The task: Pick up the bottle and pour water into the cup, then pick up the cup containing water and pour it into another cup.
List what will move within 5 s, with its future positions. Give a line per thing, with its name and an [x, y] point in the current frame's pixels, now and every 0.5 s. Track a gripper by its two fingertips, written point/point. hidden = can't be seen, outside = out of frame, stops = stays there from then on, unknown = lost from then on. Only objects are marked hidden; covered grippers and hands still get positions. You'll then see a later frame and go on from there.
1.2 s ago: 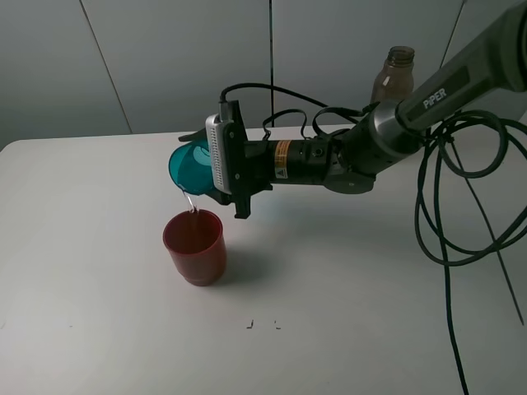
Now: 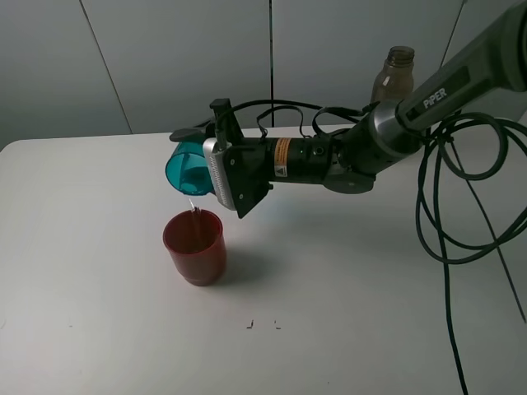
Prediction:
teal translucent cup: [191, 165] [190, 160] [189, 156] [187, 156] [185, 158] [206, 113] [245, 113] [258, 127] [268, 141] stops
black robot gripper: [170, 137]/[182, 179] [165, 137]/[182, 174] [161, 137]/[181, 170] [158, 139]/[179, 171] [159, 131]/[175, 172] [199, 109]/[181, 133] [245, 117]/[221, 130] [261, 125]/[235, 137] [275, 133]/[245, 144] [287, 139]/[259, 151] [299, 146]/[273, 158]

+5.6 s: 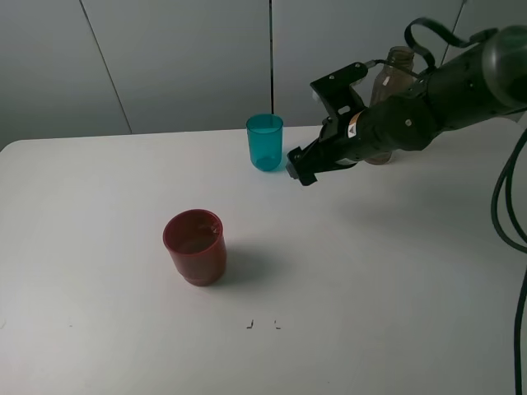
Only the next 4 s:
black robot gripper: [313, 153]/[288, 166] [402, 152]/[386, 160] outside outside outside outside outside outside outside

